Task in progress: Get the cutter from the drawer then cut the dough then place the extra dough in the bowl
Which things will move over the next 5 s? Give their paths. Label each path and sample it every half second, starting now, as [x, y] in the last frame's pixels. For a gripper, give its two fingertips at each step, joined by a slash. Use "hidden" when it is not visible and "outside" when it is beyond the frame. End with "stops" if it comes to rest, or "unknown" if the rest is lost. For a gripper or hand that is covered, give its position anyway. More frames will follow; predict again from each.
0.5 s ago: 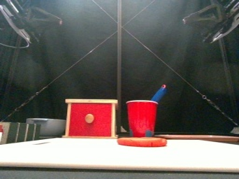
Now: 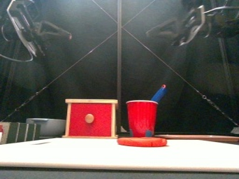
robot's left gripper: [65, 43]/[65, 43] [69, 72]/[69, 70] [74, 97]/[75, 96] [73, 109]/[79, 99] [68, 126]/[86, 109] [71, 135]/[90, 117] [73, 138]/[88, 124] [72, 135]/[87, 122] [71, 136]/[85, 122] [69, 134]/[83, 121] [70, 133]/[82, 122]
robot's right gripper: [165, 36]/[165, 36] [110, 62]/[110, 62] [87, 94]/[87, 94] [87, 100]/[87, 100] stops

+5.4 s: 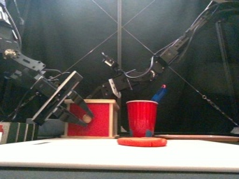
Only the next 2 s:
red drawer with wooden knob: [89, 120] [89, 120] [87, 119] [85, 119] [84, 119]
robot's left gripper: [70, 134]/[83, 123] [69, 137]/[83, 124] [63, 139]/[77, 124] [62, 138]/[77, 123] [59, 140]/[74, 125]

